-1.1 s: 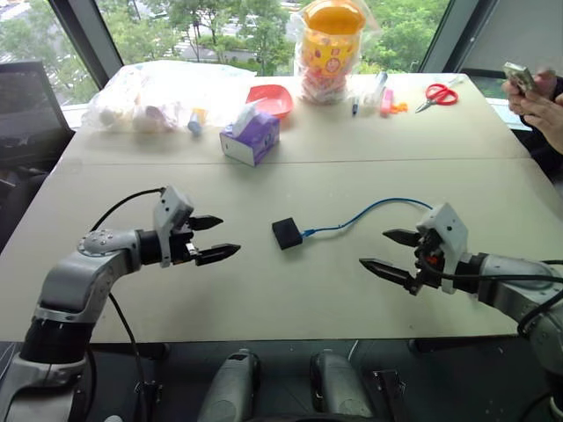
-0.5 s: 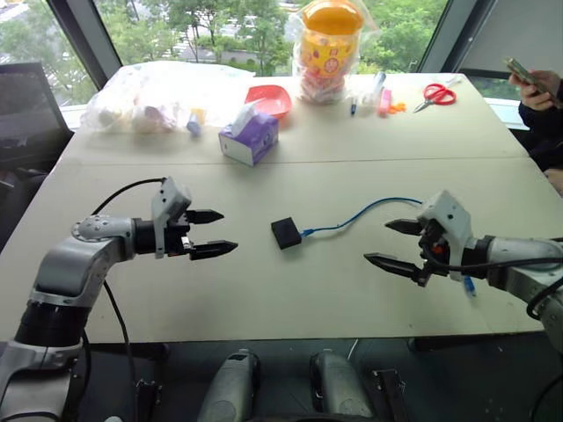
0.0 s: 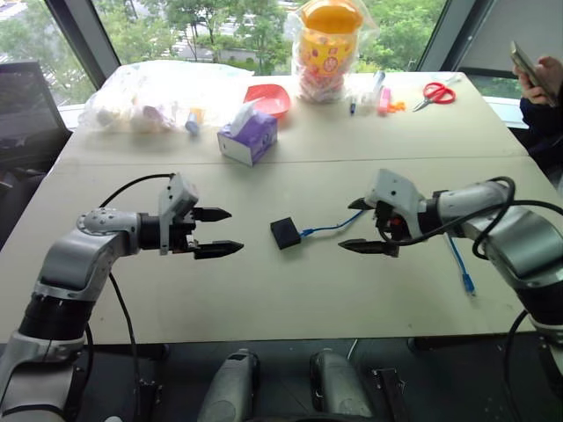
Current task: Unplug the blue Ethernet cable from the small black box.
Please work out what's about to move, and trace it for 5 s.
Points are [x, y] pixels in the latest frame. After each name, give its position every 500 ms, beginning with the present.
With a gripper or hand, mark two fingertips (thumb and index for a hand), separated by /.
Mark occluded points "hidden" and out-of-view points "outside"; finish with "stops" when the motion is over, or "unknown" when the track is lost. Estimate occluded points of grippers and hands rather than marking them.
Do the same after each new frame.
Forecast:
small black box: [286, 233] [286, 233] [282, 219] [277, 191] [272, 189] [268, 193] [267, 195] [266, 198] [266, 199] stops
smartphone: [534, 74] [528, 72] [529, 73] [526, 76] [525, 77] [526, 78] [526, 80] [525, 81] [526, 87] [523, 87] [520, 86]
left robot gripper: [232, 215]/[245, 245] [230, 218]/[243, 250] [232, 214]/[247, 243] [249, 195]/[267, 215] [268, 183]/[284, 201] [271, 186]/[284, 205] [271, 190]/[282, 207] [270, 195]/[280, 210] [271, 197]/[280, 212] stops
right robot gripper: [347, 207]/[337, 244] [307, 219]/[307, 245] [300, 214]/[300, 223] [298, 193]/[299, 198] [297, 189]/[298, 196] [299, 190]/[297, 201] [307, 186]/[298, 204] [314, 183]/[300, 207] [303, 194]/[294, 211] [293, 201]/[288, 213] [285, 206]/[282, 215]
human hand on the left: [538, 61]/[515, 69] [534, 57]/[510, 67] [533, 60]/[510, 69] [530, 67]/[508, 73] [528, 68]/[506, 74] [527, 69]/[506, 75] [524, 70]/[505, 75] [521, 71]/[503, 76] [519, 74]/[501, 81] stops

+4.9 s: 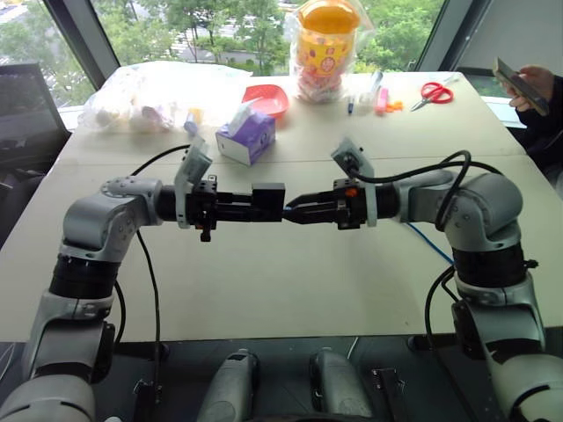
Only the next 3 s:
small black box: [268, 202] [267, 200] [267, 204] [250, 201] [269, 209] [283, 211] [291, 212]
blue Ethernet cable: [391, 226] [390, 228] [391, 229] [421, 220] [423, 205] stops
left robot gripper: [272, 200]/[281, 215] [271, 198]/[281, 214] [270, 201]/[280, 218] [254, 198]/[263, 214] [265, 206]/[277, 224] [272, 206]/[287, 231] [267, 211]/[282, 237]
right robot gripper: [285, 206]/[282, 215] [287, 206]/[281, 211] [287, 210]/[283, 216] [325, 195]/[323, 199] [342, 182]/[331, 189] [359, 191]/[335, 204] [369, 205]/[339, 224]

